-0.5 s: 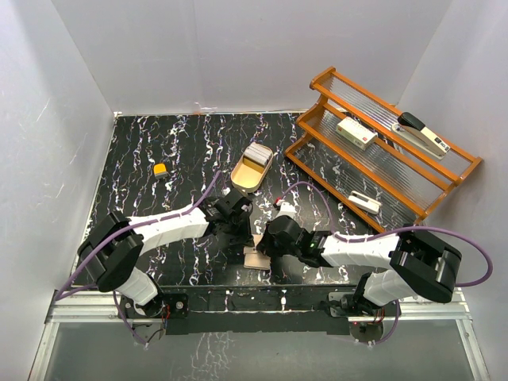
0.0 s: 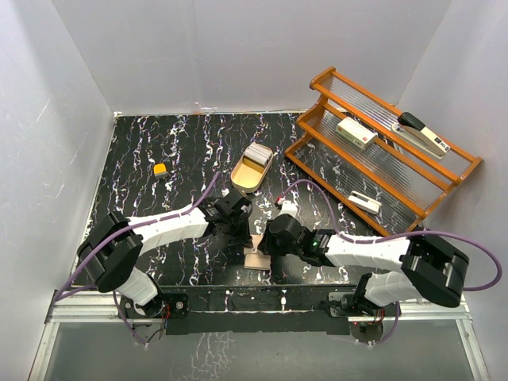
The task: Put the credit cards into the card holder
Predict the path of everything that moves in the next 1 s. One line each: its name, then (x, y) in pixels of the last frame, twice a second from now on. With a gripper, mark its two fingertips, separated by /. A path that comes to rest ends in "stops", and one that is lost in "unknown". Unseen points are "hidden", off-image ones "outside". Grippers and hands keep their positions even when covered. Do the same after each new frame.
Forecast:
robot's left gripper: (250, 246)/(252, 246) (234, 229)/(242, 227) (206, 217)/(233, 209)
robot's right gripper: (259, 246)/(263, 246) (255, 250)/(258, 250) (260, 229)/(273, 228)

